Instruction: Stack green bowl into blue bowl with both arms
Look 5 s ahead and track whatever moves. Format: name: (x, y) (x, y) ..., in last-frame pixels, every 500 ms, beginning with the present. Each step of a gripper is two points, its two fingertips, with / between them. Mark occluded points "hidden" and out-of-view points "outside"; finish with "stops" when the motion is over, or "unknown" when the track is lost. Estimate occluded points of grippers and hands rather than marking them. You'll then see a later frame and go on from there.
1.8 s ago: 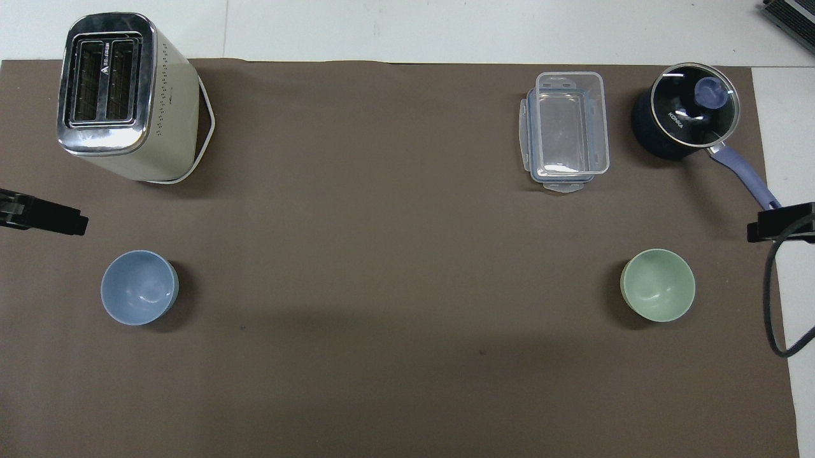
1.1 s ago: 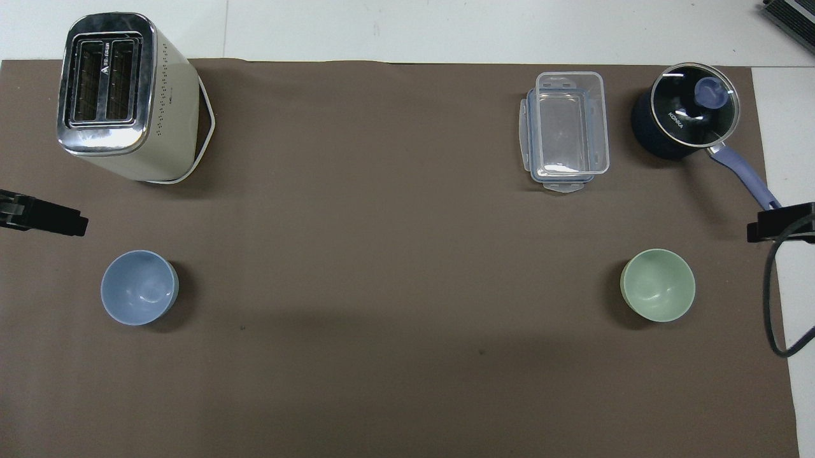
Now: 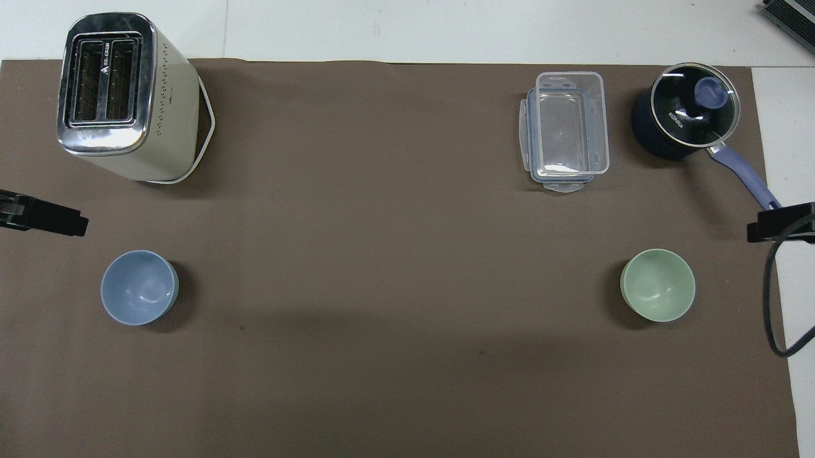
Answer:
blue bowl: (139, 288) (139, 288) (139, 288) (139, 288) (139, 288) (139, 288) (139, 288) (139, 288) (145, 297) (211, 278) (314, 278)
robot's left gripper: (77, 224)/(2, 212) (77, 224)/(3, 212) (77, 224)/(3, 212) (77, 225)/(3, 212) (79, 233)/(6, 221) (67, 242)/(5, 236) (100, 273)/(50, 270) (124, 293)/(86, 291) (115, 297)/(112, 297) (171, 275)/(169, 274) (285, 271)/(282, 271)

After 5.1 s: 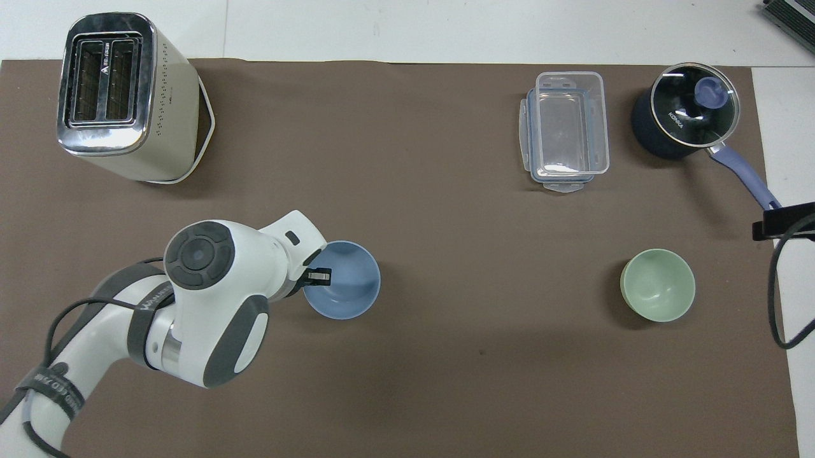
blue bowl: (341, 280) (376, 288) stops
green bowl: (658, 285) (658, 285) (658, 285) (658, 285) (658, 285) (658, 275) (661, 238) (625, 219) (516, 229) (419, 243) (381, 263)
robot's left gripper: (307, 275)/(304, 275) (348, 286)/(345, 286) (363, 273)/(334, 275) (292, 219)/(238, 218) (134, 188)/(64, 184) (83, 192)/(9, 185) (78, 194)/(3, 187) (76, 209)/(2, 202) stops
robot's right gripper: outside/(760, 232) (773, 220)/(710, 223) (727, 232)/(677, 241) (707, 261)/(665, 273) (694, 270)/(664, 279) (685, 268)/(683, 269) (691, 227)/(689, 228) (659, 216)/(657, 216) (551, 233)/(548, 232) (455, 250)/(451, 249) (416, 270)/(413, 270)

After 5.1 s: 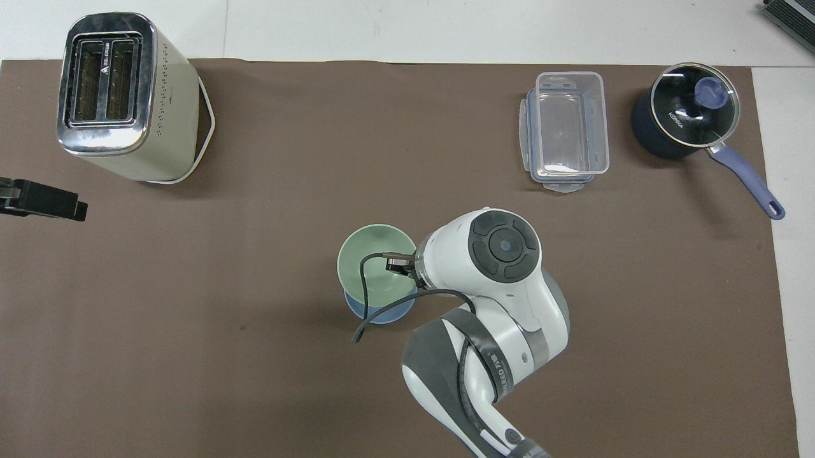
green bowl: (378, 265) (378, 281) stops
robot's right gripper: (416, 273)/(413, 272) (414, 288)/(412, 287) (415, 291)/(412, 291) (415, 291)/(412, 291) (416, 291)/(411, 291) (421, 289)/(402, 286) (486, 237)/(435, 229) (576, 197)/(518, 186) (663, 211)/(595, 193) (793, 226)/(716, 211) outside/(757, 237)

